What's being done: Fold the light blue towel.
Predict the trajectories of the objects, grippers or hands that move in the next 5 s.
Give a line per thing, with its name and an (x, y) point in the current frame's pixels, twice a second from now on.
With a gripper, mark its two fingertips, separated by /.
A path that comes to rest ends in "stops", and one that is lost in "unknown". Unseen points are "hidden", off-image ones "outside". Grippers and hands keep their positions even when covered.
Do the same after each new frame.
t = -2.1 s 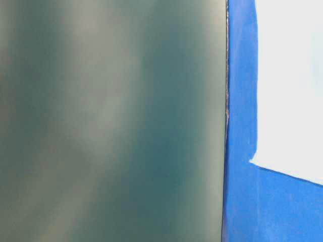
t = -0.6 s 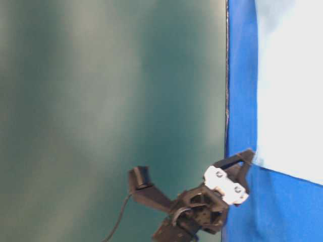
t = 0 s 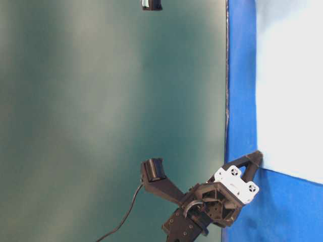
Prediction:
light blue towel: (291, 83) (287, 83) (289, 84) (292, 85) (301, 87) (309, 88) (309, 88) (309, 88) (309, 88) (309, 87) (281, 86)
left gripper: (258, 152)/(261, 154) (247, 155)/(250, 158) (253, 159)/(257, 162) (264, 162)/(268, 166) (292, 165)/(295, 168) (321, 169)/(322, 171) (291, 157)/(317, 169) (261, 153)/(285, 157) (288, 155)/(310, 159) (309, 151)/(313, 155) (260, 152)/(264, 156)

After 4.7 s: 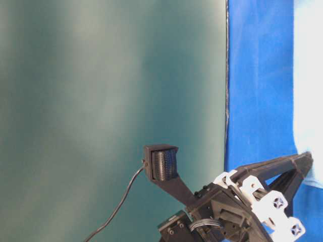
light blue towel: (309, 87) (263, 85) (219, 84) (210, 85) (220, 81) (232, 60) (243, 38) (246, 20) (249, 22) (285, 72) (285, 82)
left gripper: (308, 153)/(311, 157) (230, 152)/(234, 156) (160, 153)/(164, 157) (149, 149)/(153, 153) (158, 129)/(163, 134) (172, 84)/(178, 89) (186, 38)/(194, 44) (195, 11)/(203, 17) outside (274, 80)/(282, 85) (298, 90)/(308, 96)
right gripper: outside outside outside outside (153, 7)/(156, 4) (153, 22)/(156, 19) (153, 37)/(156, 34) (153, 46)/(155, 43) outside (196, 101)/(199, 97) (199, 112)/(202, 108)

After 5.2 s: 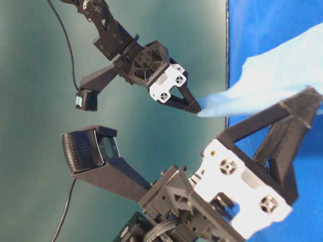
light blue towel: (285, 83) (287, 97) (287, 97) (287, 97) (287, 97) (287, 97) (287, 96) (288, 96) (286, 95) (280, 95) (276, 93)
left gripper: (309, 89)/(320, 96) (223, 159)/(231, 167) (111, 205)/(117, 208) (124, 211)/(130, 214) (171, 165)/(177, 169) (222, 138)/(227, 141) (237, 135)/(241, 138) (242, 137)/(246, 140) (240, 137)/(243, 140) (225, 134)/(228, 136) (221, 132)/(224, 135)
right gripper: (198, 113)/(201, 109) (192, 104)/(194, 101) (146, 49)/(149, 46) (145, 22)/(149, 19) (177, 47)/(180, 45) (228, 65)/(232, 62) (243, 70)/(246, 67) (246, 74)/(249, 71) (243, 75)/(246, 71) (231, 69)/(234, 66) (224, 57)/(227, 53)

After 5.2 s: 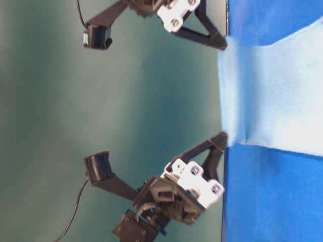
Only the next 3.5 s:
light blue towel: (275, 92) (290, 86) (295, 86) (298, 87) stops
left gripper: (223, 133)/(227, 136) (267, 135)/(274, 140) (292, 140)/(301, 146) (311, 146)/(322, 152) (241, 162)/(258, 171) (126, 236)/(132, 239) outside outside
right gripper: (223, 49)/(227, 45) (259, 30)/(263, 24) (285, 25)/(292, 19) (309, 24)/(318, 18) (221, 32)/(227, 23) outside outside outside

